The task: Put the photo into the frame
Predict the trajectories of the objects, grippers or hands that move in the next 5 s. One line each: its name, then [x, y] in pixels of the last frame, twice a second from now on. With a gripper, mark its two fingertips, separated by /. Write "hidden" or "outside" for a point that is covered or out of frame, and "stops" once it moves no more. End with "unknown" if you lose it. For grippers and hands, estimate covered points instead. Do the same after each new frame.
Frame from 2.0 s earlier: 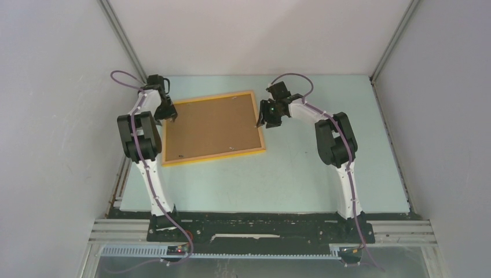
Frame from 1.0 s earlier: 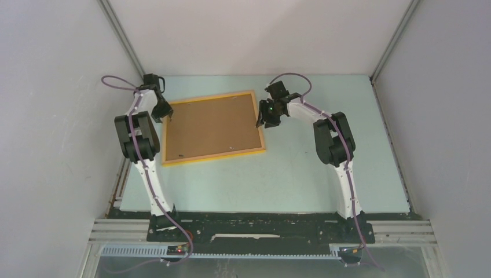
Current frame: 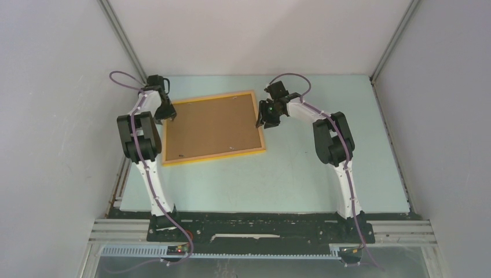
yellow wooden picture frame: [213, 127] [213, 127] [213, 127] [213, 127] [213, 127] [213, 127] [213, 127] [213, 127] [222, 129] [244, 126] [245, 126]
robot's left gripper: [163, 124]/[172, 120] [164, 124]/[170, 121] [161, 125]/[171, 120] [163, 124]/[170, 119] [164, 122]/[167, 120] [163, 122]/[167, 120] [152, 129]/[169, 119] [161, 150]/[176, 137] [180, 160]/[192, 145] [238, 173]/[254, 165] [197, 131]/[214, 120]
robot's right gripper: [257, 126]/[264, 127] [257, 126]/[264, 127] [257, 126]/[264, 127] [257, 126]/[264, 127] [257, 127]/[264, 128] [257, 127]/[264, 128] [255, 124]/[268, 126] [265, 143]/[281, 146] [254, 145]/[268, 152] [282, 130]/[296, 139] [276, 137]/[291, 142]

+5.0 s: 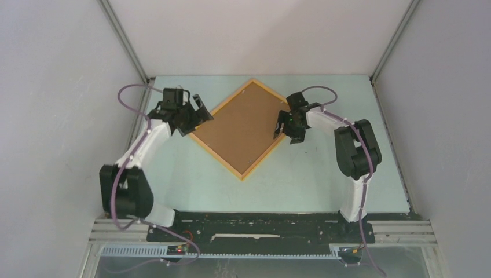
yellow wooden picture frame: [245, 126] [249, 133] [257, 152] [264, 159] stops
robot's left gripper: [196, 129]/[212, 119] [194, 132]/[209, 121] [196, 132]/[211, 123] [203, 153]/[219, 144] [217, 158]/[230, 149] [221, 156]/[232, 148] stops
robot's right gripper: [276, 137]/[291, 142] [275, 139]/[285, 140] [294, 146]/[294, 146] [295, 141]/[305, 142] [294, 136]/[303, 138] [292, 140]/[304, 142] [291, 138]/[300, 139] [298, 138]/[298, 138] [294, 137]/[301, 138] [299, 137]/[299, 137] [295, 149]/[307, 150]

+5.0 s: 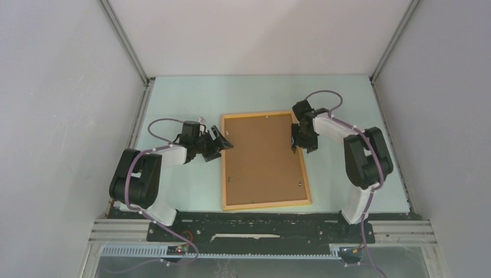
yellow wooden picture frame: [264, 159] [261, 150] [260, 144] stops
robot's left gripper: [221, 154]/[232, 146] [221, 155]/[232, 147] [220, 154]/[231, 146] [220, 154]/[231, 146] [220, 154]/[231, 146] [220, 154]/[231, 146] [220, 154]/[231, 146] [220, 154]/[231, 146] [217, 161]/[230, 153] [215, 162]/[229, 158] [219, 161]/[226, 159]
robot's right gripper: [295, 151]/[307, 152] [303, 162]/[303, 162] [291, 155]/[304, 156] [292, 172]/[305, 173] [292, 173]/[300, 173] [297, 173]/[300, 173] [295, 171]/[300, 171] [297, 171]/[300, 171] [291, 164]/[302, 165] [291, 153]/[300, 154] [291, 153]/[299, 154]

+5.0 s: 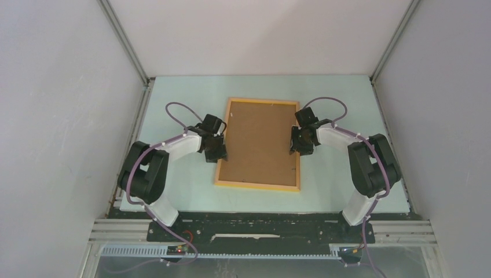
robot's left gripper: [219, 161]/[226, 159] [219, 160]/[225, 159] [218, 157]/[226, 154] [218, 156]/[225, 154] [217, 154]/[222, 152] [216, 153]/[220, 150] [210, 148]/[226, 145] [216, 153]/[224, 153] [218, 153]/[226, 154] stops

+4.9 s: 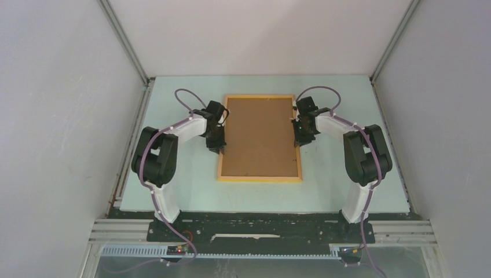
robot's left gripper: [221, 153]/[223, 152] [218, 154]/[227, 152] [218, 135]/[232, 131] [220, 110]/[231, 106] [218, 118]/[230, 114] [217, 121]/[230, 116] [221, 117]/[232, 112] [223, 119]/[230, 116] [225, 117]/[226, 117] [211, 120]/[226, 114] [223, 140]/[242, 141]
robot's right gripper: [297, 145]/[299, 145] [297, 145]/[299, 145] [297, 145]/[299, 145] [296, 145]/[298, 145] [296, 150]/[298, 150] [296, 155]/[298, 155] stops

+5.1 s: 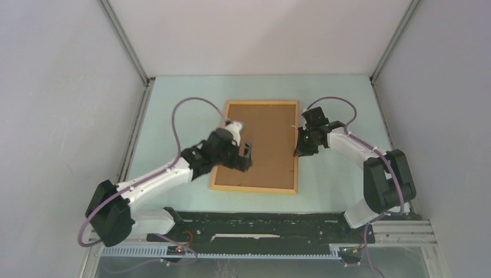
yellow wooden picture frame: [258, 146] [257, 148] [257, 148] [257, 148] [258, 149] [258, 148] [258, 147] [256, 140] [248, 128] [227, 107] [237, 110]
robot's left gripper: [233, 156]/[251, 162] [262, 171]/[274, 192] [265, 169]/[278, 189] [261, 171]/[273, 192] [261, 173]/[271, 194] [271, 180]/[278, 201] [271, 175]/[276, 192] [276, 172]/[277, 176] [268, 155]/[269, 157] [214, 122]/[217, 123] [214, 128]/[216, 128]
robot's right gripper: [296, 155]/[298, 155] [294, 151]/[294, 151] [294, 160]/[300, 161] [292, 159]/[295, 160] [294, 160]/[296, 160] [293, 158]/[295, 159] [293, 158]/[295, 159] [293, 147]/[295, 148] [314, 98]/[326, 105] [308, 121]/[318, 127] [285, 131]/[295, 136]

